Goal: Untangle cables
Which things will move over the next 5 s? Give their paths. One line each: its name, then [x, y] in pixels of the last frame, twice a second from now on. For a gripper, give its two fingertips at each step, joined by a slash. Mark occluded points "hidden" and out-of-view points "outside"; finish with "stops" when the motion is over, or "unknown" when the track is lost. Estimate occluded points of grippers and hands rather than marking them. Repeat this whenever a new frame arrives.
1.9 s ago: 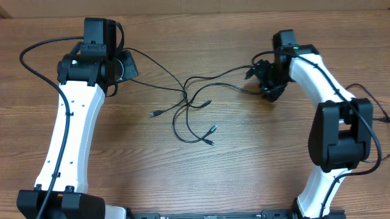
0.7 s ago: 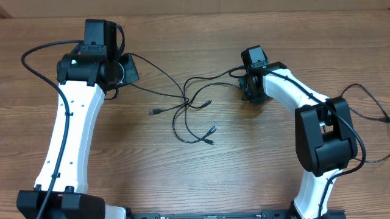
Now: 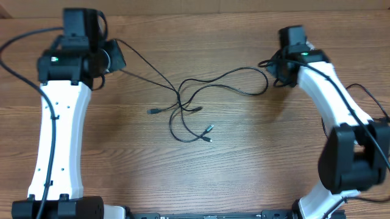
short black cable with black plugs: [157, 85] [166, 43] [155, 52] [141, 68] [135, 75] [131, 55] [126, 53] [119, 63] [119, 69] [118, 75] [118, 78]
long black cable with silver plugs: [212, 98] [207, 91] [203, 94] [199, 97] [197, 98] [197, 98] [197, 98] [199, 98] [206, 99] [213, 101] [216, 100]
robot's left gripper: [112, 58]/[112, 58] outside outside [104, 43]/[104, 43] [92, 45]/[93, 45] [81, 5]/[81, 5] outside [92, 37]/[92, 37] [93, 46]/[94, 46] stops
robot's right gripper: [276, 69]/[279, 71] [260, 70]/[273, 74] [260, 72]/[273, 75] [253, 74]/[270, 78] [250, 82]/[266, 86] [246, 76]/[263, 79] [247, 78]/[261, 80] [252, 87]/[260, 88] [269, 100]/[274, 101] [280, 103]/[280, 103] [281, 86]/[281, 86]

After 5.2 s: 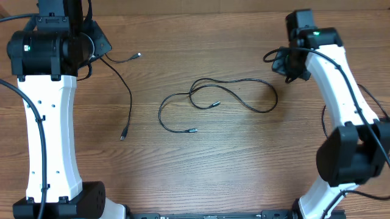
short black cable with black plugs: [118, 78] [118, 78] [118, 78] [118, 79] [118, 79] [118, 79] [119, 79] [119, 79] [119, 79] [141, 87] [163, 96]
long black cable with silver plugs: [216, 100] [216, 100] [216, 100] [216, 100] [215, 100] [230, 105] [269, 104] [297, 101] [300, 99] stops
robot's left gripper: [94, 47]/[94, 47] [94, 47]/[94, 47] [94, 48]/[94, 48] [94, 49]/[94, 49] [94, 49]/[94, 49] [94, 49]/[94, 49] [95, 49]/[95, 49] [97, 49]/[97, 49] [97, 49]/[97, 49] [140, 53]/[140, 53] [159, 82]/[159, 82]
robot's right gripper: [286, 71]/[286, 71] [228, 71]/[243, 69] [188, 85]/[205, 86] [184, 86]/[198, 93] [184, 91]/[191, 95] [205, 96]/[205, 96] [341, 42]/[341, 42] outside [314, 44]/[336, 58] [227, 81]/[248, 86] [206, 93]/[225, 101]

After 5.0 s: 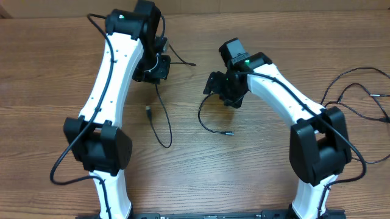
short black cable with black plugs: [163, 96] [166, 97] [166, 97] [170, 98] [179, 98] [192, 98] [199, 97] [199, 96] [251, 83] [312, 83] [329, 90]
long black cable with silver plugs: [300, 99] [300, 99] [304, 97] [329, 92] [356, 89] stops
robot's left gripper: [159, 82]/[159, 82] [161, 86]/[162, 86] [162, 86]/[162, 86] [163, 84]/[163, 84] [194, 76]/[194, 76] [190, 68]/[210, 70] [130, 73]/[155, 66] [129, 73]/[154, 67] [128, 75]/[153, 68] [127, 74]/[153, 68] [114, 82]/[145, 76]
robot's right gripper: [206, 93]/[225, 101] [208, 90]/[219, 97] [216, 92]/[220, 96] [257, 88]/[257, 88] [376, 84]/[378, 86] [306, 65]/[326, 77] [243, 85]/[262, 87] [234, 94]/[241, 96] [279, 74]/[279, 74] [375, 59]/[377, 61] [321, 57]/[347, 77]

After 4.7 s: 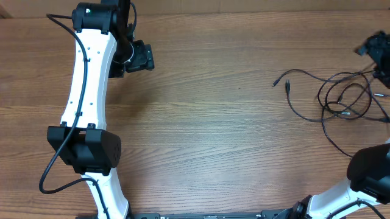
robot's left gripper: [125, 76]/[151, 69] [113, 84]/[145, 77] [99, 120]/[134, 114] [84, 138]/[121, 127] [78, 156]/[117, 145] stops
robot's right gripper: [356, 50]/[377, 74] [296, 66]/[326, 81] [291, 74]/[322, 86] [287, 90]/[316, 102] [296, 96]/[328, 106] [296, 96]/[328, 107] [296, 94]/[329, 103] [300, 89]/[336, 91] [298, 111]/[335, 109] [297, 117]/[334, 113] [284, 123]/[317, 120]

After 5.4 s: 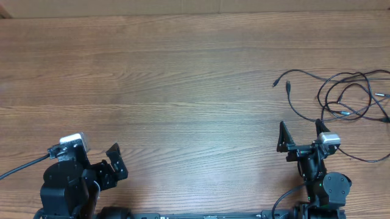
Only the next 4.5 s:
robot's left gripper: [79, 156]/[117, 145] [79, 156]/[117, 145] [79, 156]/[117, 145] [74, 142]/[112, 132] [86, 130]/[120, 123] [95, 124]/[130, 122] [106, 127]/[139, 130] stops

